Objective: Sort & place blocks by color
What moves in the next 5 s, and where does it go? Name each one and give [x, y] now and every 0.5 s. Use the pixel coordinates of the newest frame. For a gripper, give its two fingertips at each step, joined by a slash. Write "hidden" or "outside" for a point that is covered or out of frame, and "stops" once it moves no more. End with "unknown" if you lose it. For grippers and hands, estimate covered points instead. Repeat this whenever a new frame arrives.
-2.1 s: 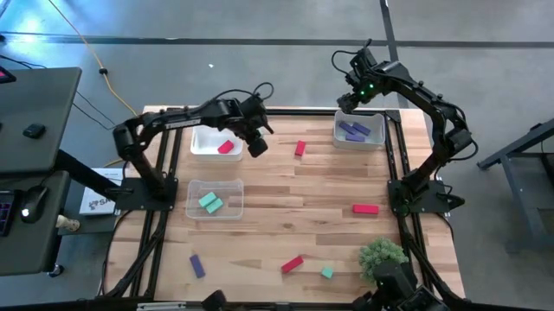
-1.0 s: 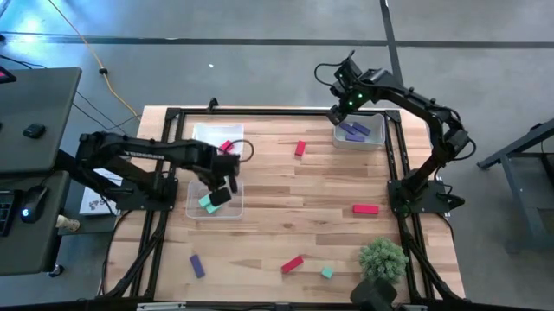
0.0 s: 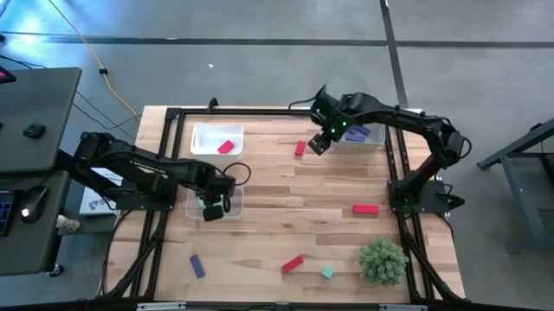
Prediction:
robot's left gripper: [217, 199]/[217, 199] [216, 199]/[216, 199] [216, 197]/[216, 201] [215, 195]/[217, 204] [215, 195]/[216, 204] [215, 195]/[216, 204] [215, 195]/[216, 204] [215, 195]/[216, 204] [215, 197]/[216, 206] [220, 199]/[222, 208] [245, 185]/[248, 193]
robot's right gripper: [317, 147]/[325, 140] [327, 173]/[333, 165] [338, 193]/[341, 182] [353, 204]/[355, 189] [371, 212]/[372, 198] [375, 216]/[376, 203] [373, 218]/[375, 205] [374, 216]/[375, 209] [368, 218]/[369, 213] [339, 213]/[341, 208] [326, 198]/[328, 193]

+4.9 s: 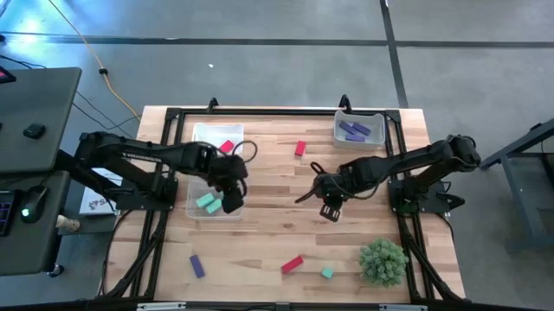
long red block: hidden [313, 174] [303, 159] [299, 131] [289, 131] [285, 143] hidden hidden hidden hidden hidden
robot's left gripper: [239, 190]/[242, 198] [261, 161]/[266, 166] [264, 140]/[270, 143] [261, 132]/[267, 132] [261, 132]/[267, 132] [272, 142]/[278, 142] [278, 149]/[284, 149] stops
robot's right gripper: [327, 201]/[329, 196] [319, 183]/[321, 178] [306, 166]/[308, 161] [302, 139]/[304, 134] [292, 140]/[294, 135] [289, 155]/[290, 150] stops

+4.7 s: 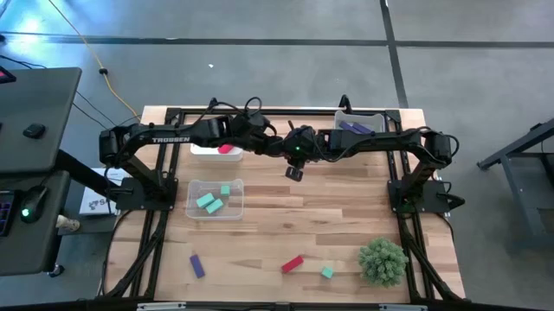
long red block: hidden hidden hidden [274, 146] hidden hidden hidden hidden [207, 146] hidden hidden
robot's left gripper: [282, 150]/[282, 150] [281, 148]/[281, 148] [280, 146]/[280, 146] [270, 139]/[270, 139] [245, 128]/[245, 128] [217, 131]/[217, 131] [210, 137]/[210, 137] [210, 141]/[210, 141] [211, 139]/[211, 140] [210, 137]/[214, 140] [223, 131]/[227, 134]
robot's right gripper: [286, 157]/[288, 152] [286, 157]/[288, 150] [286, 158]/[290, 146] [286, 157]/[291, 145] [287, 155]/[291, 143] [286, 154]/[292, 143] [285, 154]/[293, 144] [284, 160]/[292, 152] [299, 186]/[307, 178] [307, 208]/[314, 198] [317, 234]/[323, 222]

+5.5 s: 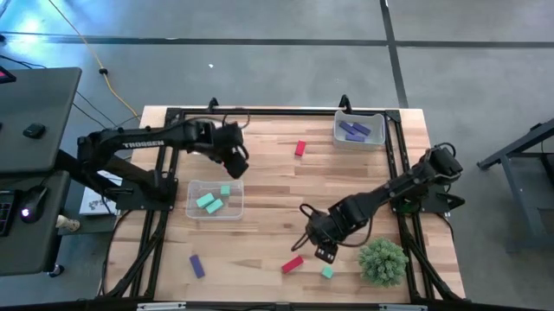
teal cube: [327, 272] hidden hidden hidden hidden hidden hidden hidden hidden hidden [228, 171]
robot's left gripper: [234, 157]/[237, 160] [233, 194]/[236, 198] [227, 213]/[230, 217] [226, 215]/[229, 219] [226, 215]/[229, 218] [226, 215]/[229, 218] [227, 212]/[230, 215] [229, 203]/[232, 206] [230, 179]/[232, 183] [225, 153]/[228, 157] [215, 133]/[219, 136]
robot's right gripper: [325, 248]/[330, 236] [327, 263]/[333, 250] [325, 272]/[331, 260] [326, 278]/[332, 265] [326, 276]/[331, 265] [328, 275]/[331, 269] [314, 265]/[316, 258] [291, 242]/[292, 235] [274, 214]/[275, 208] [249, 184]/[250, 178] [225, 174]/[226, 169]

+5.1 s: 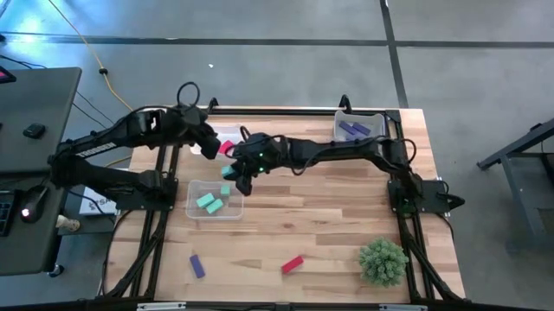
teal cube: [228, 171] [230, 183] [234, 187] [235, 189] [234, 197] [234, 202] stops
robot's left gripper: [214, 131]/[217, 134] [213, 141]/[216, 143] [201, 166]/[204, 169] [195, 194]/[198, 198] [188, 213]/[190, 216] [181, 226]/[185, 231] [171, 239]/[179, 244] [177, 252]/[187, 255] [187, 256]/[194, 262] [194, 252]/[193, 263] [189, 258]/[182, 267]
robot's right gripper: [225, 177]/[227, 172] [228, 194]/[229, 189] [235, 193]/[237, 189] [236, 197]/[238, 192] [235, 199]/[238, 192] [232, 199]/[235, 190] [231, 181]/[234, 170] [239, 169]/[242, 159] [244, 172]/[247, 161] [245, 171]/[248, 160] [250, 171]/[255, 162]

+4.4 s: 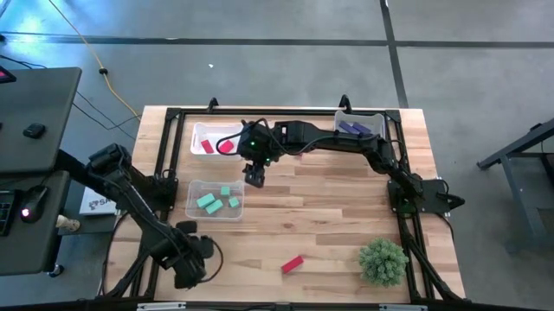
purple block: hidden hidden hidden hidden hidden hidden hidden [233, 232] [241, 213] [249, 192] [257, 160]
robot's left gripper: [193, 252]/[193, 263] [190, 257]/[184, 267] [191, 259]/[184, 267] [199, 259]/[191, 266] [200, 259]/[192, 265] [196, 262]/[196, 262] [207, 253]/[207, 253] [221, 238]/[221, 238] [235, 216]/[235, 216] [245, 196]/[245, 196] [255, 164]/[255, 164]
robot's right gripper: [244, 171]/[247, 161] [250, 171]/[255, 161] [250, 170]/[255, 160] [250, 169]/[255, 160] [250, 168]/[256, 159] [252, 168]/[258, 159] [253, 175]/[259, 166] [259, 168]/[265, 159] [275, 151]/[283, 141] [279, 142]/[286, 133] [277, 134]/[284, 125]

